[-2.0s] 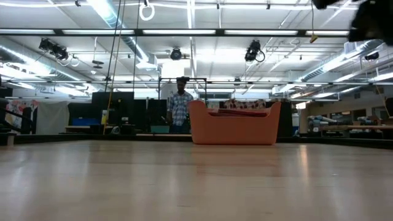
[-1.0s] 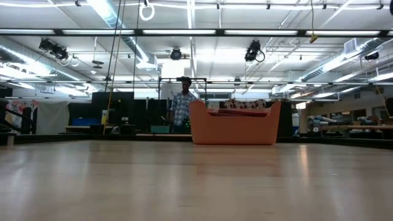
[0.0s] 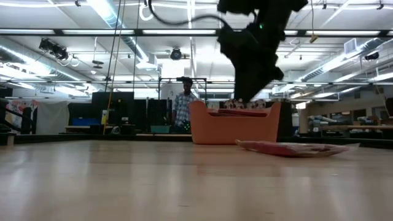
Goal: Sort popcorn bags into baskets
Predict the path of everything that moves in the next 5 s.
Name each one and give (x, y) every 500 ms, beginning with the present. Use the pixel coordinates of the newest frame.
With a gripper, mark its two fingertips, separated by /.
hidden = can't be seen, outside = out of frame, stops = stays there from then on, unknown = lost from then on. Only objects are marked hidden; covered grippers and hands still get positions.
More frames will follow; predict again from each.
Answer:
robot's right gripper: (237, 101)/(245, 105) (245, 78)/(250, 83) (295, 116)/(301, 118) (305, 136)/(313, 138) (300, 119)/(291, 122) (332, 132)/(315, 129) (350, 141)/(322, 131) (347, 150)/(322, 137) (338, 156)/(314, 142) (332, 156)/(317, 148) (327, 145)/(326, 145)

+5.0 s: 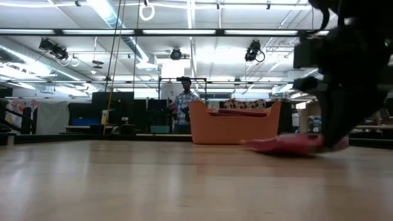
red popcorn bag: (296, 144) (263, 106) (236, 51) (244, 57) (256, 69) (252, 90) (243, 102) (241, 108) stops
robot's right gripper: (327, 145)/(326, 145) (284, 75)/(284, 75) (252, 24)/(252, 24) (253, 32)/(253, 32) (261, 47)/(261, 47) (255, 67)/(255, 67) (232, 83)/(232, 83) (223, 98)/(224, 99) (221, 97)/(225, 99) (221, 87)/(225, 90) (229, 61)/(232, 65)

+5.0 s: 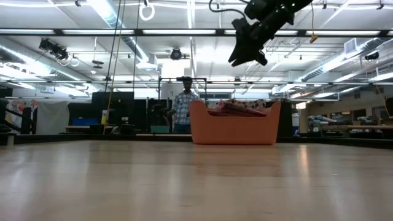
robot's left gripper: outside outside outside outside (101, 3)/(101, 3) (102, 39)/(102, 39) (102, 47)/(102, 47) (101, 48)/(101, 48) (102, 49)/(102, 47) (85, 69)/(84, 68) (86, 68)/(84, 67)
robot's right gripper: (229, 61)/(232, 65) (240, 25)/(242, 30) outside outside outside/(290, 5) (310, 1)/(310, 2) (317, 42)/(316, 43) (319, 56)/(319, 57) (320, 59)/(320, 62) (327, 58)/(325, 59) (327, 58)/(325, 59)

